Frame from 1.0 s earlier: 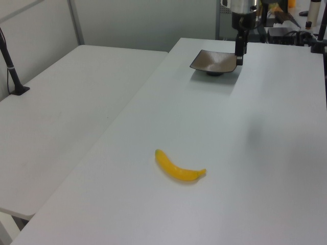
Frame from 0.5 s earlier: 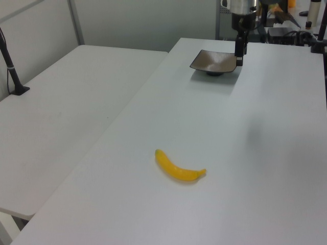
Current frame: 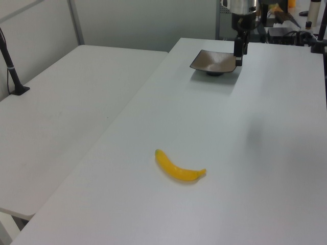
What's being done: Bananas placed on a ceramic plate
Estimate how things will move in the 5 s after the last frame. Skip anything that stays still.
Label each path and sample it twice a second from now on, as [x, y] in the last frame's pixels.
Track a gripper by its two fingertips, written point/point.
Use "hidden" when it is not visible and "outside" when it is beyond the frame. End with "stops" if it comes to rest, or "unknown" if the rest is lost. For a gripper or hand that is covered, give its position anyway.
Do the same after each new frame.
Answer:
yellow banana: [178, 170] [178, 170] [178, 170] [178, 170] [178, 170] [178, 170] [178, 170] [178, 170] [175, 166] [176, 152] [183, 117]
gripper: [243, 55]/[238, 65] [243, 58]/[237, 69] [234, 65]/[225, 75] [219, 83]/[207, 92] [206, 105]/[191, 115] [192, 132]/[176, 143] [179, 150]/[163, 161] [176, 165]/[164, 174] [171, 166]/[166, 171] [171, 155]/[166, 160] [181, 118]/[177, 123]

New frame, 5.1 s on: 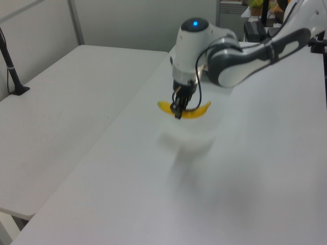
yellow banana: [184, 112] [197, 76] [211, 57] [221, 44] [227, 47] [216, 63] [222, 64] [216, 65] stops
gripper: [182, 113]/[178, 118] [195, 78]/[191, 82] [210, 57]/[207, 61] [218, 45]/[214, 48] [223, 49]/[219, 51] [226, 47]/[214, 54] [230, 41]/[218, 49] [246, 31]/[235, 37] [248, 34]/[240, 41] [248, 39]/[240, 46] [245, 45]/[239, 53]

